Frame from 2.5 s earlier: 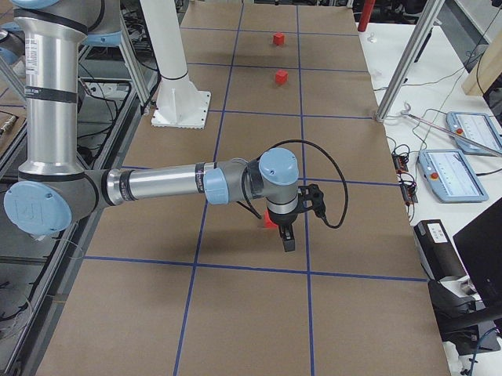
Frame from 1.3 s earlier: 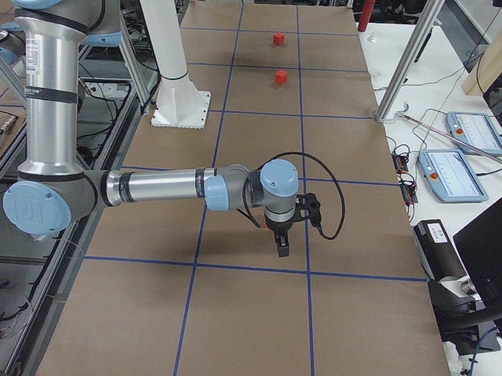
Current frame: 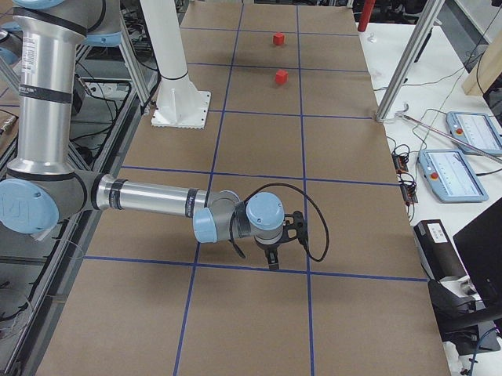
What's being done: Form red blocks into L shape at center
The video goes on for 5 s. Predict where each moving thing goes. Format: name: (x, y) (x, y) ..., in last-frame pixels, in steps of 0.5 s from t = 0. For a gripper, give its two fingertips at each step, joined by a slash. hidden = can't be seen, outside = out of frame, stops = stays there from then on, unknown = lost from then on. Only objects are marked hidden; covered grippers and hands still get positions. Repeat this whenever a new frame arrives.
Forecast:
red cube: hidden hidden (270, 221) (272, 216) (275, 209) (278, 202) (276, 167) (273, 131) (271, 111) (269, 110) (267, 109)
robot's right gripper: (268, 234)/(273, 261) (270, 221)/(276, 246) (276, 206)/(280, 227) (274, 205)/(278, 224) (272, 211)/(274, 223) (280, 193)/(282, 204) (290, 141)/(290, 151) (280, 111)/(279, 119) (272, 103)/(270, 111) stops

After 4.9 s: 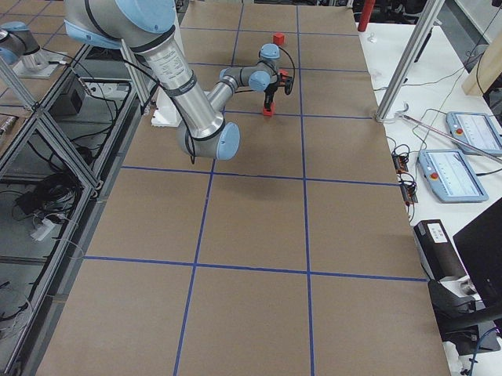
robot's left gripper: outside/(278, 3) (279, 11)/(281, 15) (281, 37)/(288, 42) (280, 56)/(290, 61) (278, 65)/(289, 71) (277, 68)/(288, 74) (277, 72)/(284, 77) (280, 76)/(286, 79) (290, 81)/(292, 87) (291, 96)/(289, 102) (284, 103)/(283, 110)
robot's right gripper: (270, 104)/(268, 111) (271, 100)/(269, 112) (275, 100)/(274, 114) (280, 121)/(281, 136) (280, 125)/(281, 140) (280, 126)/(281, 141) (280, 126)/(281, 141) (282, 127)/(283, 142) (285, 138)/(287, 153) (287, 145)/(290, 160) (287, 146)/(290, 161)

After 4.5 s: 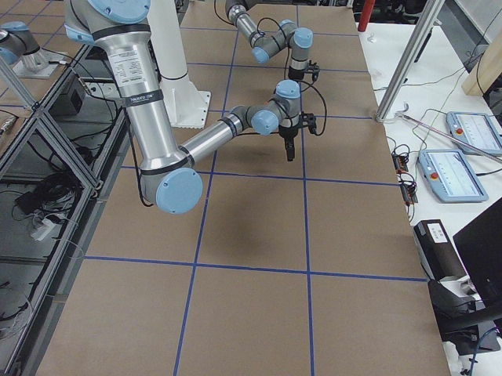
robot's left gripper: (291, 95)/(290, 101) (284, 103)/(283, 110) (283, 104)/(282, 111) (282, 106)/(281, 113) (280, 106)/(279, 113) (280, 106)/(279, 113) (281, 106)/(280, 113) (281, 106)/(280, 113) (282, 101)/(280, 113) (286, 91)/(285, 103) (284, 63)/(283, 73)

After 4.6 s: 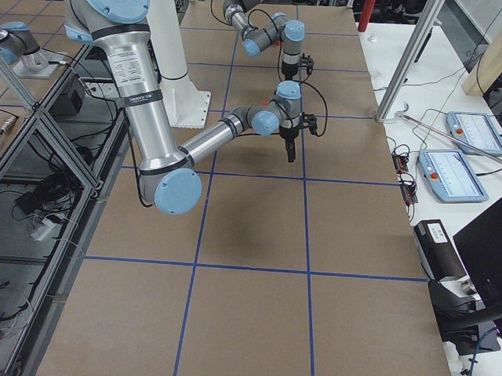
red cube: (278, 38) (278, 38) (278, 38) (278, 38) (278, 38) (279, 38) (279, 38) (279, 38) (285, 35) (285, 53) (285, 72)
robot's left gripper: (286, 87)/(285, 99) (285, 57)/(283, 66) (292, 28)/(286, 36) (292, 25)/(284, 32) (287, 28)/(280, 34) (285, 33)/(277, 38) (283, 35)/(276, 40) (283, 36)/(279, 40) (287, 31)/(288, 36) (283, 58)/(289, 63) (278, 78)/(287, 80)

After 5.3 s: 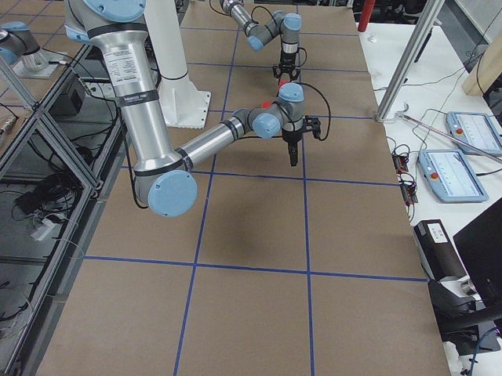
robot's left gripper: (279, 85)/(288, 86) (277, 92)/(287, 93) (275, 96)/(285, 97) stops

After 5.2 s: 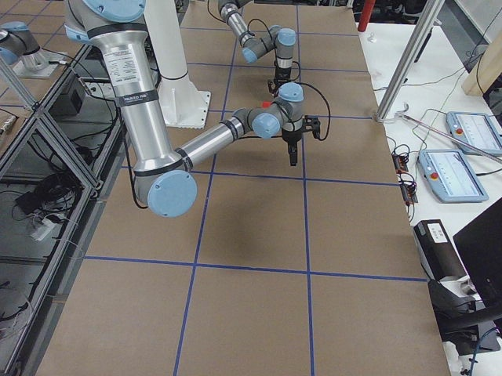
robot's left gripper: (274, 99)/(284, 100) (274, 99)/(284, 100) (274, 99)/(284, 100) (271, 98)/(287, 99) (271, 94)/(287, 95) (264, 72)/(279, 74) (261, 41)/(271, 47) (271, 15)/(275, 21) (276, 4)/(278, 9) (277, 1)/(278, 7) outside/(277, 1)
robot's right gripper: (291, 149)/(293, 165) (291, 149)/(293, 165) (291, 149)/(293, 164) (292, 148)/(293, 164) (293, 148)/(295, 164) (300, 151)/(301, 168) (312, 167)/(314, 187) (319, 192)/(322, 215) (316, 208)/(320, 233) (312, 217)/(315, 242) (312, 220)/(312, 246)

